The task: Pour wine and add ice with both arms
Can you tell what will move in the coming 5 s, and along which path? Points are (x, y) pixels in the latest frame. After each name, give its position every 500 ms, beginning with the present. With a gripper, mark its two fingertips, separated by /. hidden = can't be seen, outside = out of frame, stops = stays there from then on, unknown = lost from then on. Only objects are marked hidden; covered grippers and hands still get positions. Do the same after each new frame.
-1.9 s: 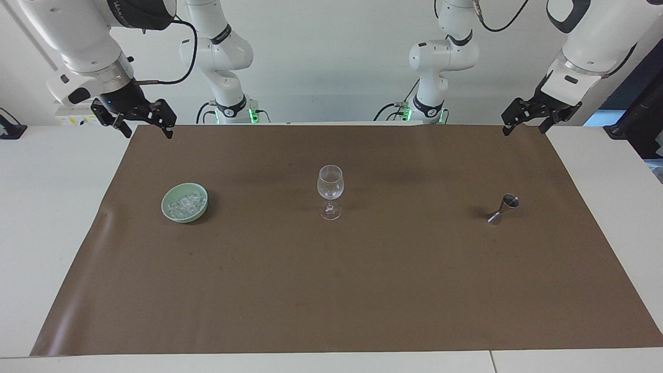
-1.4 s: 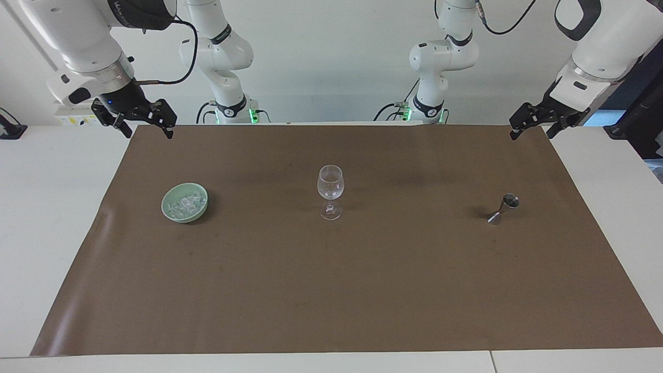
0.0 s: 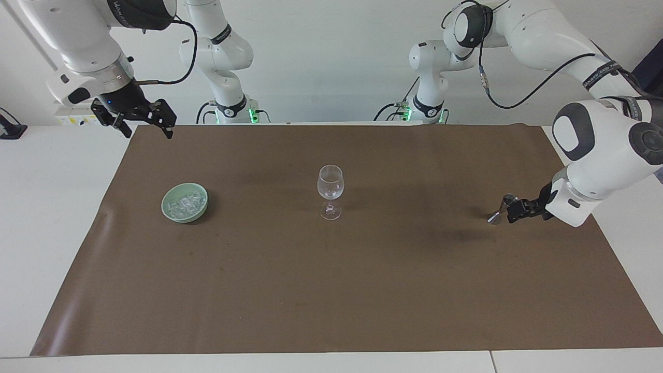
robot's left gripper: (512, 219)/(543, 216) (519, 217)/(530, 197) (538, 223)/(525, 197) (554, 232)/(534, 205) (536, 225)/(518, 200) (523, 217)/(502, 196) (515, 217)/(492, 198) (511, 222)/(487, 204) (513, 222)/(489, 205) (503, 218)/(496, 213) (511, 214)/(505, 210)

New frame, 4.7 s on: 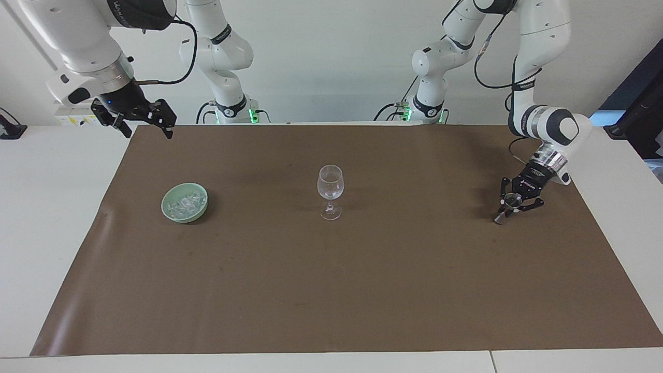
metal jigger: (507, 209) (506, 200) (482, 179) (440, 170) (402, 168) (372, 170) (357, 173) stops
robot's left gripper: (507, 217)/(501, 213) (507, 210)/(501, 205) (481, 189)/(475, 185) (441, 180)/(435, 174) (399, 179)/(393, 174) (373, 179)/(368, 175) (356, 183)/(352, 179) stops

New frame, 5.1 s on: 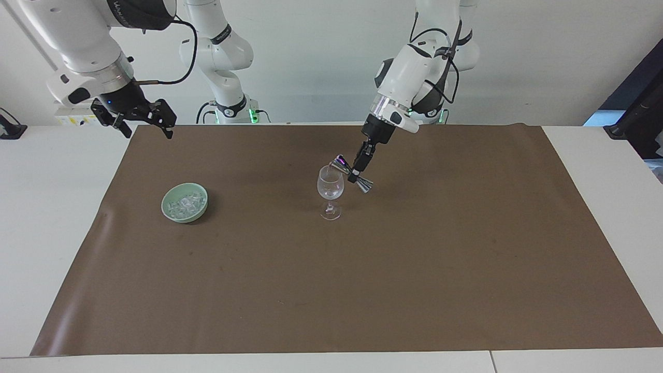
metal jigger: (352, 174) (352, 174) (356, 179) (354, 178) (353, 178) (354, 178) (358, 181) (382, 191) (425, 203) (466, 208) (501, 211)
robot's left gripper: (351, 181)/(351, 179) (351, 182)/(353, 180) (355, 187)/(357, 186) (353, 186)/(356, 185) (352, 186)/(356, 185) (353, 187)/(356, 185) (356, 188)/(357, 186) (382, 198)/(380, 195) (432, 214)/(427, 210) (471, 216)/(465, 211) (504, 222)/(497, 217)
robot's right gripper: (131, 135)/(169, 136) (131, 135)/(169, 136) (131, 135)/(169, 136) (130, 135)/(168, 136) (129, 135)/(168, 136) (129, 135)/(168, 136) (129, 135)/(168, 136) (138, 151)/(174, 151) (148, 182)/(180, 180) (158, 200)/(188, 194) (165, 203)/(188, 197)

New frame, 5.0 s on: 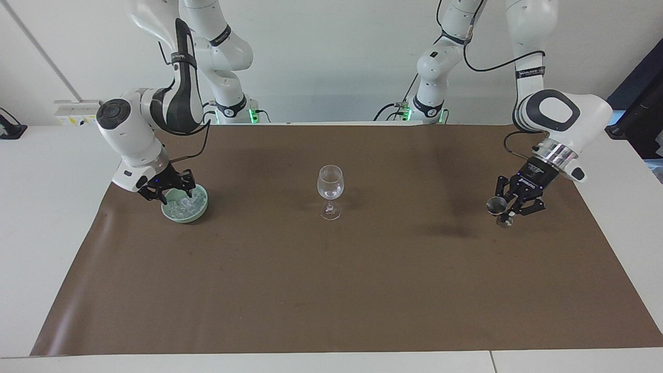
metal jigger: (499, 210) (516, 217) (520, 219) (522, 222) (515, 224) stops
clear ice cube: (185, 202) (185, 202) (185, 202) (185, 202) (185, 202) (185, 202) (185, 202) (181, 196) (230, 178) (299, 163) (328, 163)
robot's left gripper: (502, 221)/(496, 216) (519, 228)/(513, 224) (522, 228)/(514, 224) (524, 230)/(516, 227) (517, 232)/(510, 229) (532, 231)/(502, 221) (527, 226)/(497, 214) (527, 217)/(501, 202) (547, 209)/(528, 192) (567, 204)/(560, 186) (548, 197)/(557, 180)
robot's right gripper: (164, 203)/(188, 197) (175, 207)/(197, 200) (177, 207)/(196, 199) (177, 206)/(191, 200) (177, 208)/(191, 203) (178, 208)/(191, 203) (180, 206)/(187, 204) (175, 200)/(182, 198) (224, 185)/(231, 184) (296, 164)/(304, 163) (332, 164)/(339, 164)

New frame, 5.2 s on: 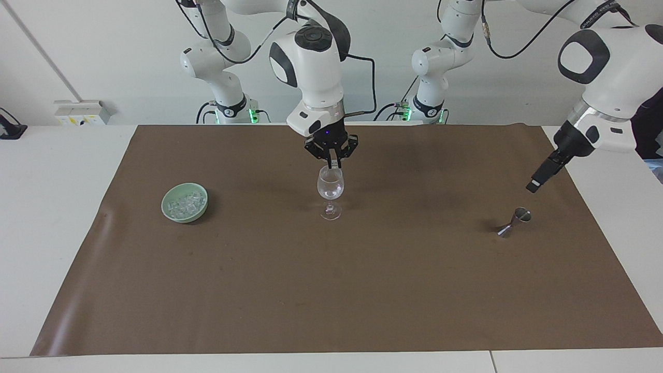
clear ice cube: (335, 165) (333, 172) (331, 182) (330, 191) stops
robot's left gripper: (530, 188)/(546, 174) (505, 161)/(531, 153) (502, 132)/(533, 130) (499, 132)/(532, 130) (499, 131)/(531, 129) (500, 131)/(533, 129) (504, 133)/(538, 131) stops
robot's right gripper: (332, 169)/(339, 168) (331, 176)/(338, 175) (328, 177)/(338, 176) (319, 169)/(337, 168) (258, 157)/(284, 156) (190, 148)/(226, 149) (172, 140)/(210, 141) (148, 138)/(186, 140) (147, 139)/(185, 141) (138, 140)/(177, 141) (132, 140)/(170, 142)

